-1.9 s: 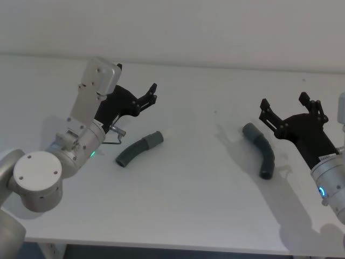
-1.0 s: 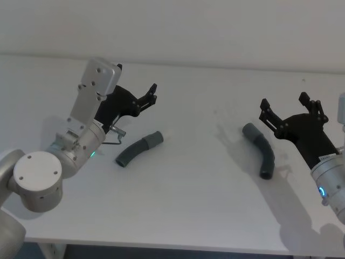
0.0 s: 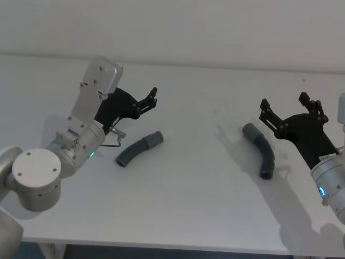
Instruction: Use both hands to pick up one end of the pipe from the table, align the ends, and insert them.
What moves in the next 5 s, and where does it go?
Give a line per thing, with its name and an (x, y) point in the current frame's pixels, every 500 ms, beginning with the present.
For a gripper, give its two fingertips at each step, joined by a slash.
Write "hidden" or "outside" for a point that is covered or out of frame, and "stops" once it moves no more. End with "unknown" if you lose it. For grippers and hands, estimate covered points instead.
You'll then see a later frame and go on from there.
robot's left gripper: (122, 70)/(155, 91) (129, 84)/(159, 107) (137, 98)/(162, 124) (136, 111)/(160, 137) (137, 120)/(160, 145) (138, 125)/(160, 149) (139, 127)/(161, 151) (141, 130)/(163, 153) (146, 134)/(161, 150) (149, 138)/(157, 146) (149, 138)/(157, 146)

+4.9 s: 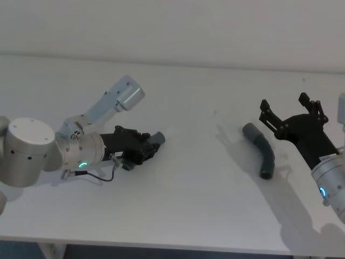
gray hose with open socket: (261, 149) (261, 149) (261, 149) (261, 149) (261, 149) (261, 149) (261, 149) (260, 149) (259, 149) (259, 148) (258, 143)
robot's left gripper: (149, 138)/(157, 146) (149, 138)/(157, 146) (149, 138)/(157, 146) (149, 138)/(157, 146) (149, 138)/(157, 146) (149, 138)/(157, 146) (149, 138)/(157, 146) (149, 138)/(157, 146) (149, 138)/(157, 146) (149, 138)/(157, 146) (149, 129)/(157, 137)
robot's right gripper: (263, 102)/(301, 93) (256, 119)/(291, 105) (252, 135)/(284, 119) (250, 141)/(282, 125) (248, 144)/(279, 129) (246, 147)/(275, 133) (244, 149)/(274, 135) (247, 148)/(270, 138) (254, 146)/(264, 142) (257, 146)/(262, 143) (256, 134)/(262, 132)

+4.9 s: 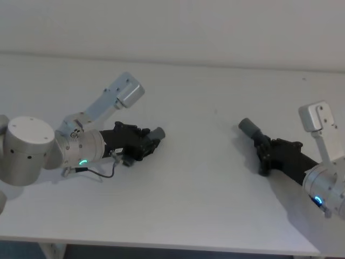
gray hose with white connector: (147, 144) (150, 132) (153, 120) (157, 108) (160, 112) (164, 120) (165, 123) (167, 126) (168, 128) (169, 129) (170, 130)
gray hose with open socket: (258, 145) (255, 134) (252, 124) (249, 113) (245, 137) (244, 145) (243, 147) stops
robot's left gripper: (149, 133)/(157, 142) (153, 109)/(160, 119) (160, 99)/(167, 109) (165, 97)/(170, 109) (169, 103)/(172, 116) (173, 112)/(175, 125) (174, 116)/(176, 129) (177, 119)/(178, 132) (176, 120)/(178, 133) (177, 121)/(178, 134) (179, 123)/(180, 136)
robot's right gripper: (256, 140)/(262, 137) (257, 110)/(263, 108) (252, 96)/(258, 92) (244, 110)/(249, 105) (239, 136)/(242, 130) (238, 144)/(241, 138) (238, 148)/(240, 142) stops

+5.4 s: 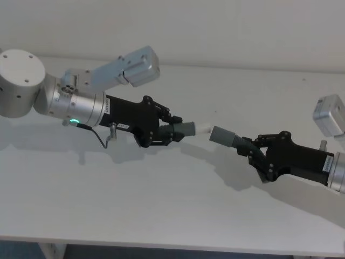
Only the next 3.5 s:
gray hose with white connector: (172, 131) (170, 132) (172, 132) (173, 131) (174, 131) (178, 133) stops
robot's left gripper: (181, 123)/(182, 136) (179, 125)/(180, 138) (178, 127)/(179, 140) (177, 124)/(178, 137) (183, 123)/(184, 136) (188, 127)/(188, 140) stops

